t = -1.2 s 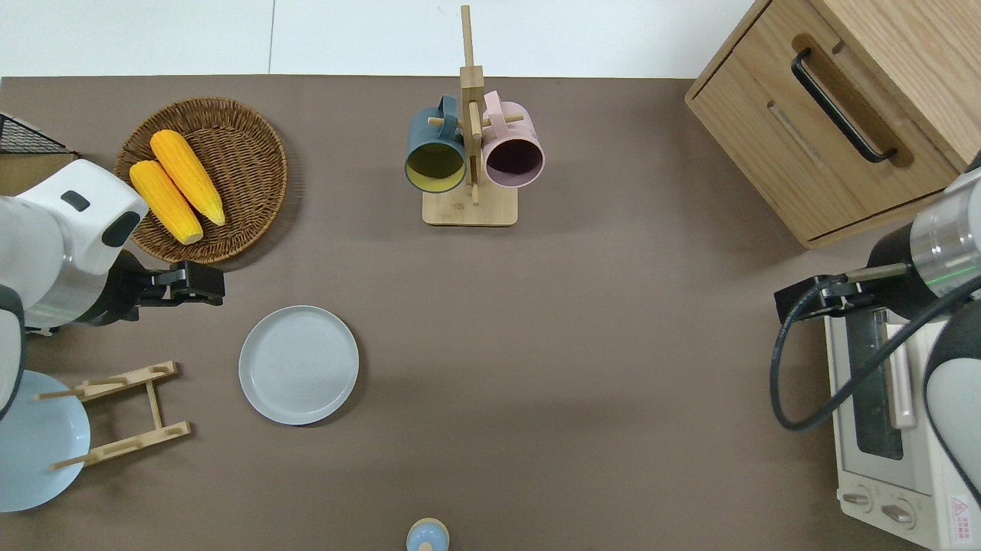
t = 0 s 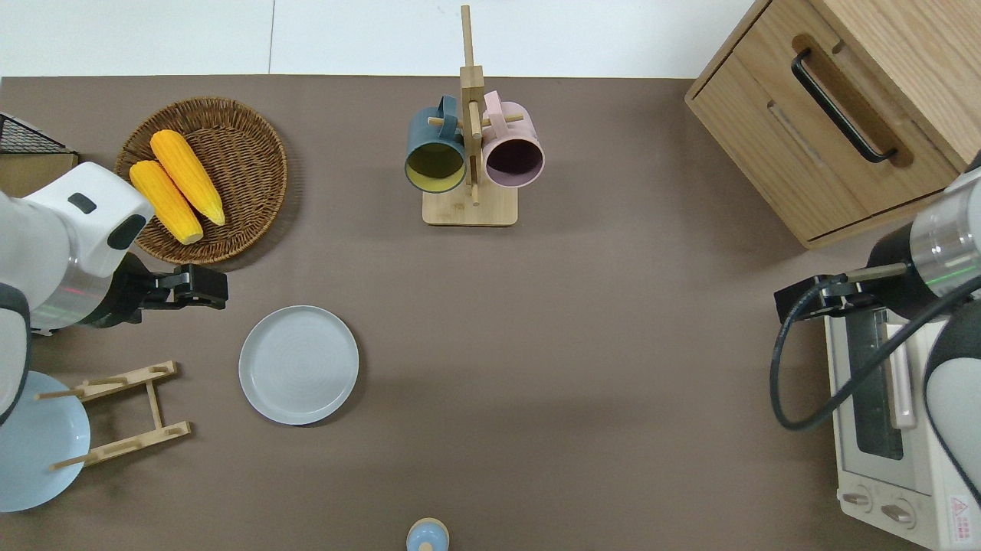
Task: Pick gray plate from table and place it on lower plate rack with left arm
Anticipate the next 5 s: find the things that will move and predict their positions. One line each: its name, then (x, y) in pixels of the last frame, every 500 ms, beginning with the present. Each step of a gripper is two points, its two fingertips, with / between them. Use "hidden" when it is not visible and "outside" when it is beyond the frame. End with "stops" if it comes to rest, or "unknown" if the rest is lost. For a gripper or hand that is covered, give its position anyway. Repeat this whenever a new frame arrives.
gray plate: (299, 364) (299, 364) (299, 364) (299, 364) (299, 364) (300, 364) (300, 361) (285, 347) (271, 339) (247, 344) (177, 358)
left gripper: (227, 279)/(225, 305) (241, 298)/(240, 321) (256, 318)/(254, 338) (270, 356)/(270, 373) (271, 361)/(271, 378) (268, 361)/(268, 374) (264, 357)/(264, 369) (239, 335)/(238, 350) (219, 323)/(217, 338) (184, 326)/(183, 343) (119, 335)/(118, 354)

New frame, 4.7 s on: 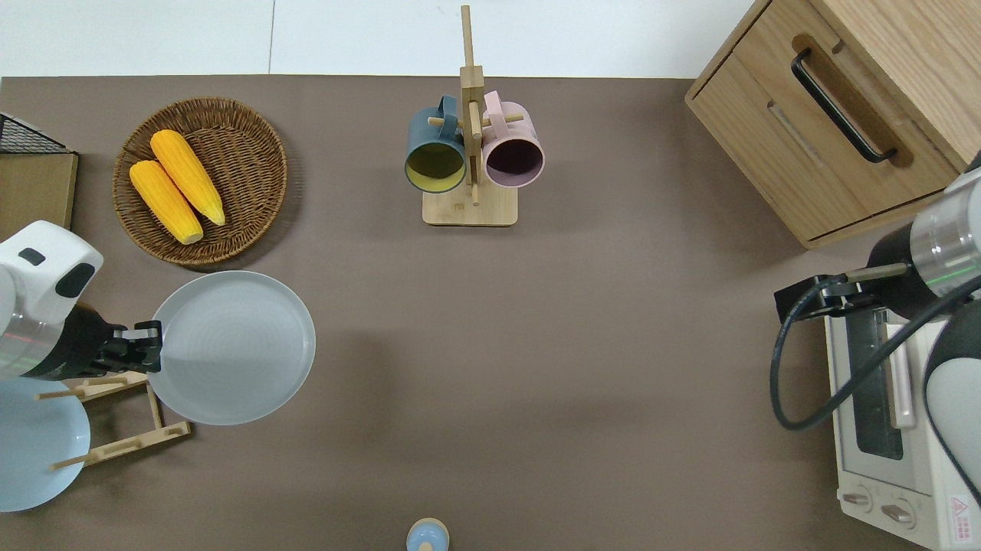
gray plate: (231, 347) (131, 367) (54, 387) (14, 398) hidden hidden hidden (109, 412) stops
left gripper: (161, 328)/(159, 347) (84, 342)/(84, 359) (32, 357)/(32, 373) outside (38, 375)/(38, 387) (64, 375)/(64, 387) (92, 374)/(92, 386) (101, 362)/(101, 380) (115, 347)/(115, 370) (136, 333)/(135, 359) (157, 318)/(156, 347)

